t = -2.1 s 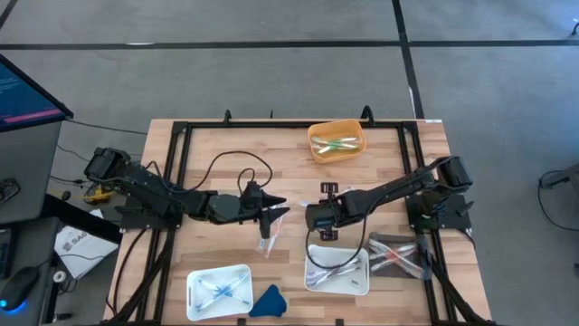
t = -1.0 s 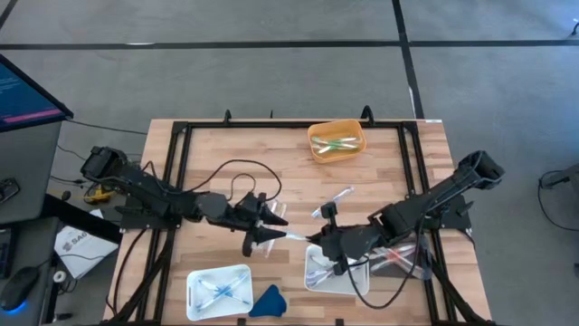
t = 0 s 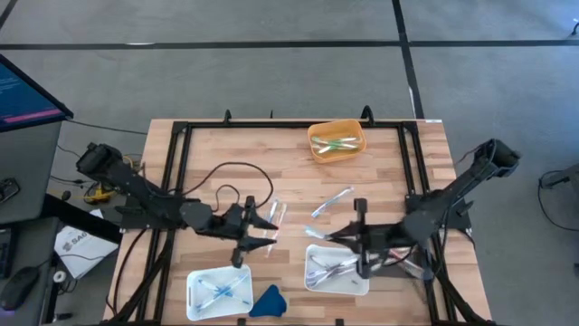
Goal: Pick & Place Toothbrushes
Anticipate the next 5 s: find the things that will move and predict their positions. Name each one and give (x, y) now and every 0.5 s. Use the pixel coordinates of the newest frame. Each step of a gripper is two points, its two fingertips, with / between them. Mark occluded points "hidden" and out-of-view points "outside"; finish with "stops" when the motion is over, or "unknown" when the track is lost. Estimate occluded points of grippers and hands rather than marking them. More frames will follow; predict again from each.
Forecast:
blue and white toothbrush: (323, 236) (328, 234) (333, 231) (327, 223) (325, 219) (324, 217) stops
robot's left gripper: (278, 230)/(276, 242) (296, 214)/(294, 224) (325, 230)/(325, 238) (330, 223)/(330, 231) (331, 223)/(330, 231) (331, 217)/(331, 224) (331, 220)/(331, 226) (331, 221)/(331, 222) (331, 223)/(331, 223) (331, 218)/(332, 228) (332, 213)/(332, 220)
robot's right gripper: (325, 238)/(325, 238) (336, 234)/(336, 234) (337, 234)/(337, 234) (328, 223)/(328, 223) (325, 220)/(325, 220) (317, 217)/(317, 217) (324, 219)/(324, 219) (321, 215)/(321, 215) stops

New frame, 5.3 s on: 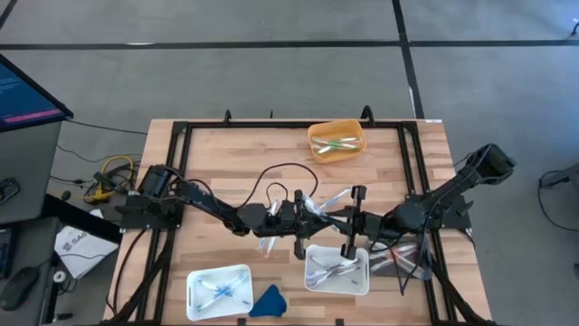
blue and white toothbrush: (321, 215) (311, 206) (268, 217) (233, 258) (227, 270) (221, 283) (215, 295) (215, 297) stops
robot's left gripper: (332, 220)/(332, 221) (321, 210)/(321, 211) (273, 225)/(274, 226) (231, 269)/(232, 269) (208, 296)/(209, 297) (210, 301)/(211, 302) (212, 298)/(215, 302) (204, 300)/(214, 312) (243, 260)/(248, 273) (268, 224)/(276, 231) (267, 216)/(276, 223)
robot's right gripper: (321, 216)/(321, 215) (323, 226)/(328, 208) (339, 225)/(350, 203) (338, 221)/(350, 200) (338, 221)/(350, 200) (336, 217)/(348, 196) (334, 216)/(347, 195) (334, 216)/(346, 195) (337, 222)/(349, 201) (371, 257)/(374, 231) (383, 271)/(373, 246)

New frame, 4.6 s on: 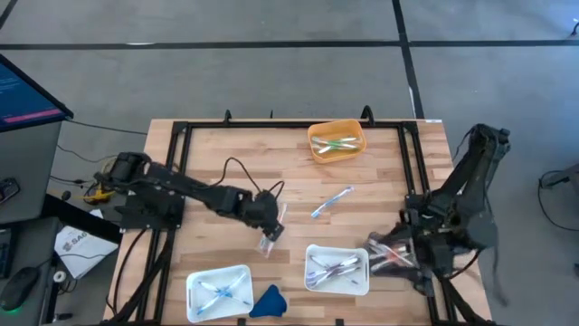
blue and white toothbrush: (269, 224) (269, 224) (264, 229) (260, 235) (252, 244) (233, 270) (222, 286) hidden hidden (218, 299) (218, 299)
robot's left gripper: (269, 220)/(276, 227) (266, 215)/(276, 223) (263, 214)/(269, 218) (264, 212)/(264, 212) (248, 255)/(248, 256) (236, 295)/(236, 295) (225, 287)/(225, 288) (226, 289)/(226, 290) (225, 289)/(225, 291) (225, 286)/(226, 292) (230, 281)/(232, 291)
robot's right gripper: (380, 270)/(376, 243) (379, 270)/(370, 244) (378, 268)/(369, 243) (378, 268)/(369, 243) (376, 266)/(368, 241) (371, 260)/(364, 235) stops

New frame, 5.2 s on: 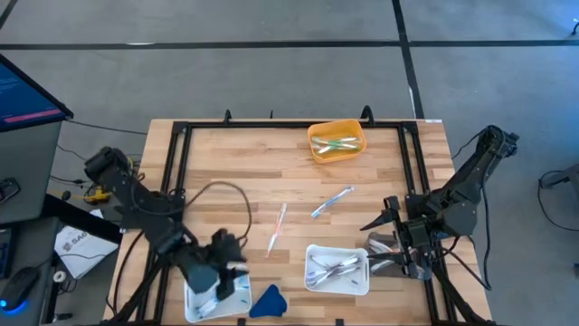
blue and white toothbrush: (332, 202) (332, 202) (332, 202) (332, 202) (330, 200) (329, 199) (315, 204) (292, 215) (242, 265) (221, 285) (221, 284)
robot's left gripper: (246, 263)/(248, 274) (292, 221)/(295, 231) (322, 202)/(326, 210) (334, 200)/(336, 205) (332, 196)/(336, 203) (323, 198)/(325, 201) (322, 198)/(322, 198) (288, 217)/(288, 218) (231, 274)/(231, 275) (212, 287)/(212, 288) (216, 284)/(216, 284)

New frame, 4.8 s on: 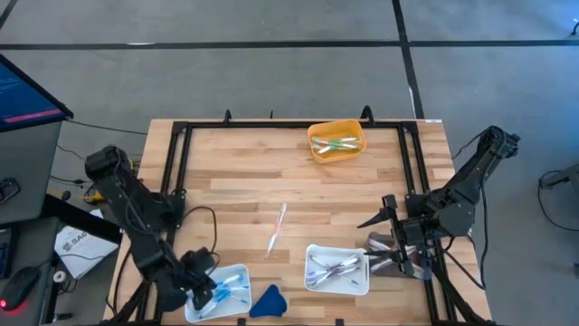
robot's left gripper: (215, 285)/(216, 286) (217, 282)/(217, 283) (215, 281)/(217, 285) (213, 284)/(217, 289) (211, 280)/(221, 290) (210, 281)/(218, 290) (232, 253)/(237, 261) (270, 253)/(271, 258) (282, 215)/(282, 215) (287, 179)/(287, 179) (284, 178)/(284, 178)
robot's right gripper: (365, 254)/(359, 229) (362, 250)/(357, 225) (361, 249)/(356, 224) (361, 249)/(356, 224) (361, 249)/(356, 224) (361, 249)/(356, 224) (361, 249)/(356, 224) (361, 249)/(356, 224) (347, 224)/(347, 201) (330, 196)/(329, 176) (311, 197)/(307, 179)

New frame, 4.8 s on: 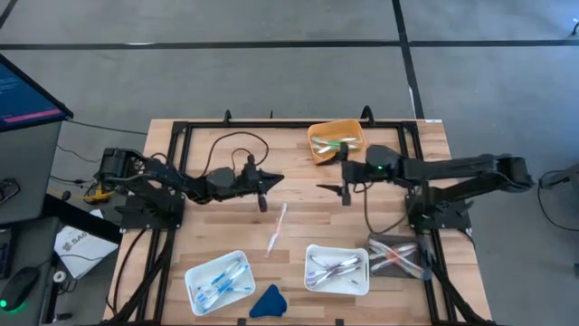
robot's left gripper: (284, 178)/(284, 178) (282, 180)/(282, 180) (278, 164)/(278, 164) (232, 181)/(232, 181) (218, 192)/(218, 192) stops
robot's right gripper: (316, 185)/(316, 166) (303, 201)/(299, 183) (289, 214)/(286, 197) (275, 235)/(281, 225) (258, 235)/(264, 225) (268, 224)/(268, 223) (266, 226)/(266, 226) (267, 231)/(267, 231) (267, 232)/(267, 232) (268, 235)/(268, 235) (275, 238)/(275, 238)

